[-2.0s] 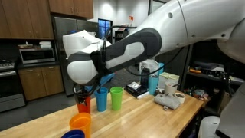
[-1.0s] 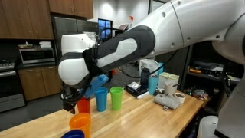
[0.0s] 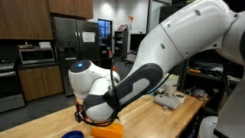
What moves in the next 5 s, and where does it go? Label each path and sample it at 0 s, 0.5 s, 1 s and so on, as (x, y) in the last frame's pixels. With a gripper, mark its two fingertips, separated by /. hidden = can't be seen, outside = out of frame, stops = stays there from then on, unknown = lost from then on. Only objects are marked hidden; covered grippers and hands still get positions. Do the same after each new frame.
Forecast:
orange plastic cup: (107, 131) (111, 123) (116, 115) (116, 111) (116, 112) (116, 116) (115, 119) (115, 123) stops
gripper: (97, 108)/(85, 120) (96, 107)/(84, 119) (94, 109)/(82, 121) (91, 109)/(77, 122) (89, 115)/(74, 127) (89, 116)/(74, 128) (86, 112)/(70, 123) (89, 115)/(69, 125) (89, 116)/(69, 126) (89, 117)/(70, 127) (90, 118)/(70, 128)

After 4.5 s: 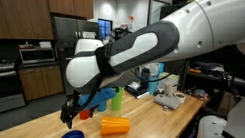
orange plastic cup: (115, 125) (115, 124) (115, 122) (115, 121) (115, 118) (115, 115) (116, 113) (116, 112) (116, 113) (116, 114) (115, 117)
gripper: (89, 117)/(70, 127) (90, 118)/(70, 128) (88, 117)/(69, 126) (88, 117)/(69, 126) (87, 115)/(67, 124) (87, 115)/(67, 123) (87, 115)/(67, 124) (88, 109)/(70, 111) (93, 108)/(77, 107) (98, 111)/(81, 109) (100, 115)/(83, 114)

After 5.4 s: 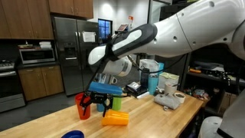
gripper: (102, 117)/(84, 116) (102, 117)/(84, 116) (103, 120)/(85, 119) (107, 120)/(89, 121) (108, 119)/(91, 121) (108, 121)/(91, 123) (108, 122)/(91, 124) (108, 123)/(91, 126) (109, 124)/(91, 125) (112, 126)/(96, 123) (112, 126)/(96, 124)

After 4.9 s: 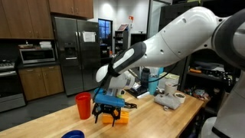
gripper: (112, 126)/(96, 124) (111, 126)/(96, 122) (108, 126)/(95, 119) (108, 126)/(94, 120) (110, 128)/(96, 122) (112, 131)/(99, 124) (112, 131)/(99, 124) (112, 131)/(100, 124) (112, 131)/(99, 123) (109, 130)/(97, 121) (109, 130)/(97, 122)

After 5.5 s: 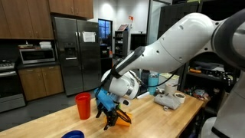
orange plastic cup: (118, 118) (124, 117) (129, 116) (131, 115) (134, 114) (135, 113) (136, 112) (135, 112) (133, 115) (131, 120) (131, 126)
gripper: (105, 130)/(97, 119) (104, 130)/(97, 119) (108, 128)/(105, 116) (111, 128)/(109, 116) (113, 123)/(112, 111) (119, 120)/(118, 107) (119, 120)/(118, 107) (114, 114)/(114, 102) (106, 113)/(106, 100) (101, 110)/(101, 96) (102, 111)/(101, 96)

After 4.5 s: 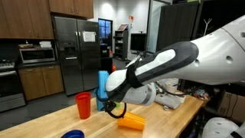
orange plastic cup: (131, 120) (131, 126) (131, 133) hidden hidden hidden hidden hidden hidden hidden hidden
gripper: (101, 111)/(101, 96) (102, 111)/(101, 96) (103, 113)/(103, 99) (108, 119)/(109, 106) stops

